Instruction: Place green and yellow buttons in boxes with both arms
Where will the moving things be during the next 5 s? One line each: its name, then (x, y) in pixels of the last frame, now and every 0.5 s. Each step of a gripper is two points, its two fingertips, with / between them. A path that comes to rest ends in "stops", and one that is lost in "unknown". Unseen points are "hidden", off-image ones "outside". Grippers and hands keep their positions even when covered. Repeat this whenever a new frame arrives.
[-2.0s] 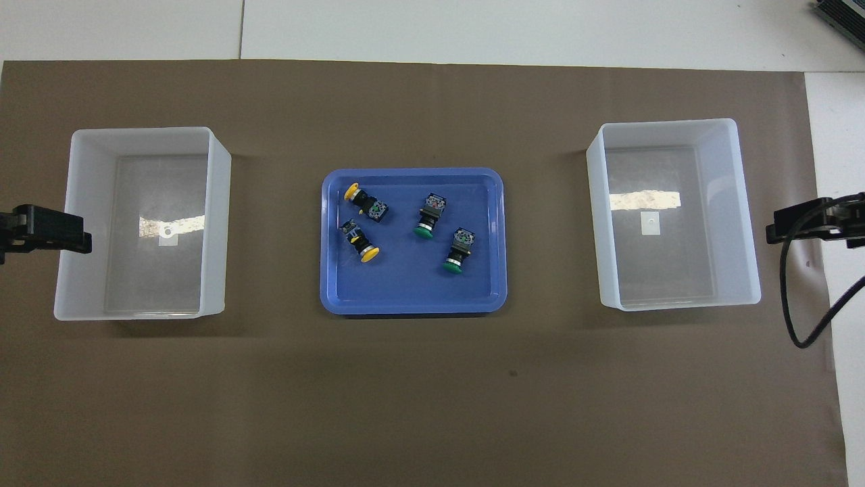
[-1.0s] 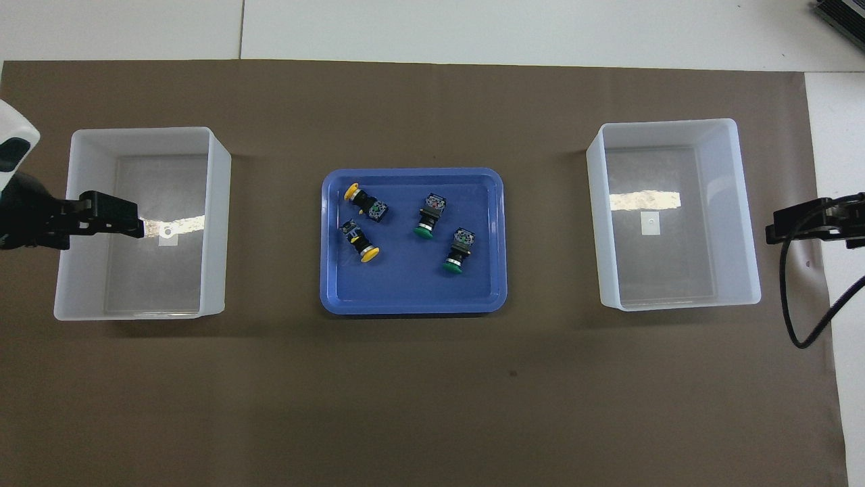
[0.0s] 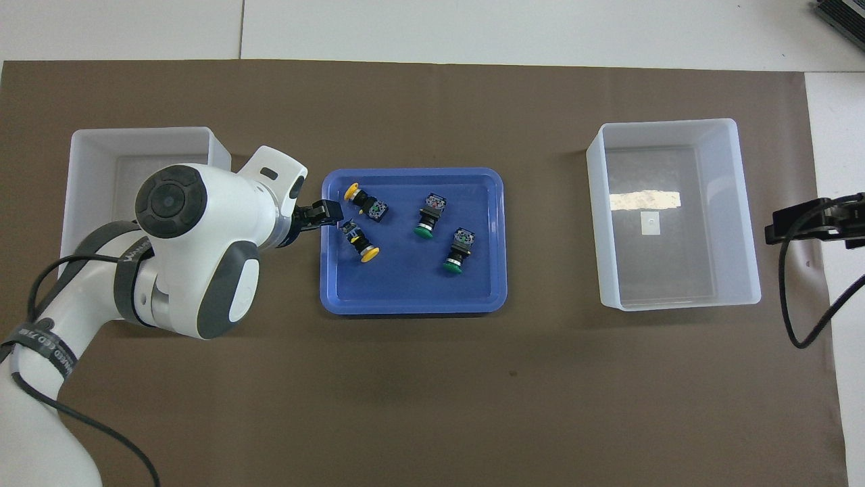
yellow push button: (359, 242) (359, 242) (359, 242) (361, 243) (328, 214) (188, 189) (125, 217) (162, 238) (177, 237) stops
robot's left gripper: (330, 217)/(283, 232) (375, 226)/(332, 245) (377, 227)/(337, 249) (364, 233)/(349, 242) (335, 207)/(321, 217) (197, 179)/(179, 187) (135, 213)/(118, 216) (173, 235)/(157, 237) (187, 231)/(155, 233) (149, 190)/(111, 194) (227, 175)/(193, 192)
robot's right gripper: (847, 239)/(772, 235) (847, 239)/(772, 235) (847, 239)/(771, 235) (846, 239)/(771, 235) (841, 237)/(765, 234) (674, 225)/(607, 214) (519, 224)/(466, 212) (481, 241)/(433, 233) (481, 249)/(435, 241) (478, 261)/(432, 256) (467, 254)/(440, 251)

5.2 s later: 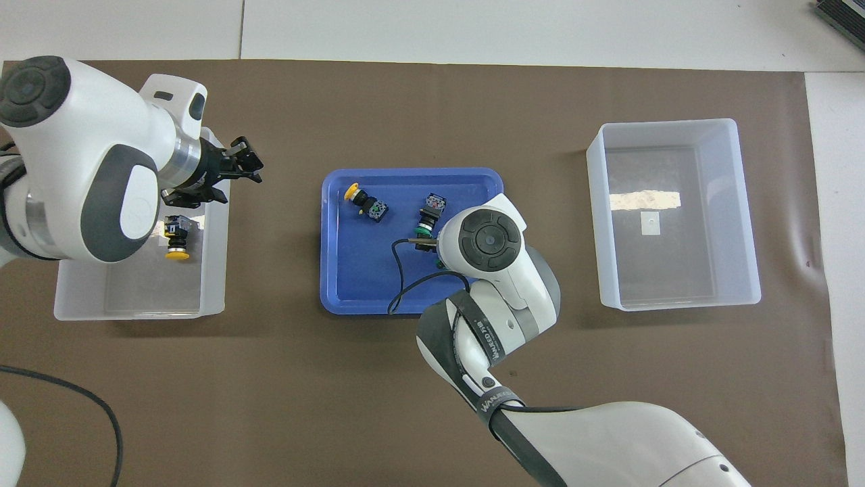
yellow push button: (366, 203) (366, 203) (366, 203) (369, 203) (367, 203) (290, 178) (198, 171) (130, 183) (133, 214) stops
green push button: hidden (455, 246) (543, 219) (683, 195) (691, 200) (660, 196) hidden hidden (653, 195) stops
robot's left gripper: (272, 176)/(242, 197) (346, 189)/(325, 213) (367, 192)/(348, 216) (379, 193)/(362, 215) (375, 198)/(362, 215) (315, 169)/(298, 185) (185, 164)/(160, 173) (145, 191)/(121, 195) (145, 218)/(122, 220) (124, 208)/(93, 211) (109, 200)/(73, 202)
robot's right gripper: (466, 247)/(439, 243) (466, 246)/(447, 243) (562, 213)/(539, 209) (699, 189)/(677, 189) (694, 195)/(674, 196) (673, 186)/(644, 187) (644, 161)/(596, 147) (524, 191)/(478, 169) (467, 197)/(426, 175) (454, 207)/(412, 188) (444, 209)/(424, 200)

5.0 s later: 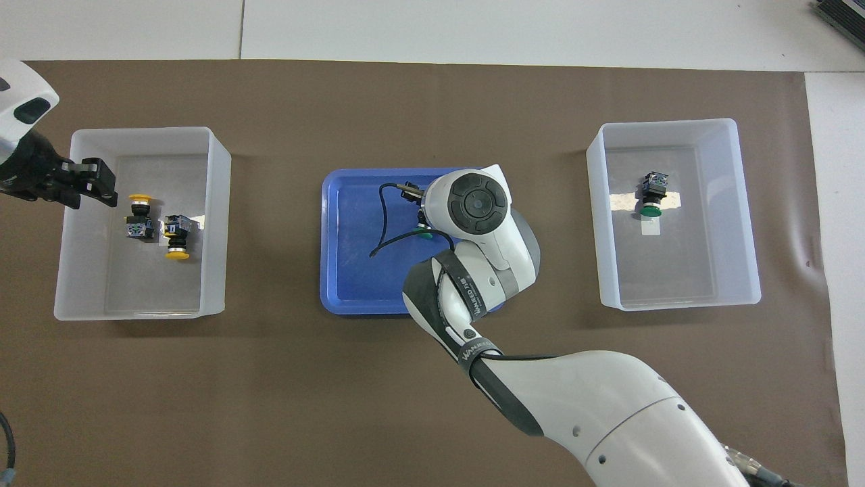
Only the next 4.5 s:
green push button: (430, 215) (453, 201) (571, 181) (641, 209) (665, 243) stops
robot's left gripper: (109, 200)/(73, 202) (90, 220)/(47, 222) (112, 250)/(45, 251) (109, 217)/(35, 221) (114, 206)/(40, 209) (110, 206)/(35, 208) stops
robot's right gripper: (444, 209)/(424, 200) (472, 193)/(452, 184) (626, 169)/(602, 164) (680, 214)/(659, 213) (674, 231)/(654, 231) (686, 224)/(646, 224) (675, 207)/(625, 203) (748, 200)/(684, 193) (843, 224)/(768, 215) (848, 235)/(772, 229)

